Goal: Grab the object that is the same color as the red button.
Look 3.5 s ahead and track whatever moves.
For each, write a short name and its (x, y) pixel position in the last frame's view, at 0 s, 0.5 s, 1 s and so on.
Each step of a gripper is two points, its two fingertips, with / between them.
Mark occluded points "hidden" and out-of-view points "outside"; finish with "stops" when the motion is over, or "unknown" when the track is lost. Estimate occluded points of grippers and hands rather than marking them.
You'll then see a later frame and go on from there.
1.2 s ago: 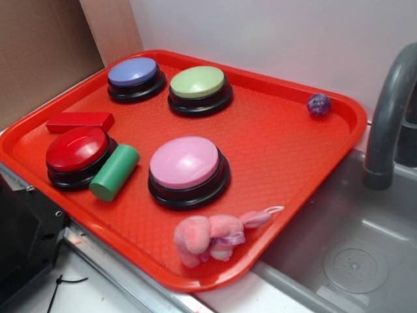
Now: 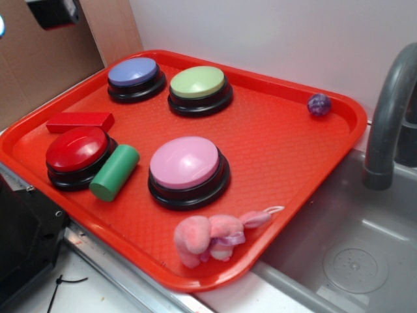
red rectangular block: (80, 123) (80, 123) (80, 123) (80, 122) (80, 122) (81, 116) (91, 86) (101, 56)
robot's right gripper: outside/(61, 23) (34, 82)/(84, 57) (54, 108)/(93, 84) (60, 128)/(95, 103) (67, 140)/(97, 115) (71, 137)/(97, 118) (65, 110)/(98, 97) (89, 57)/(126, 50)

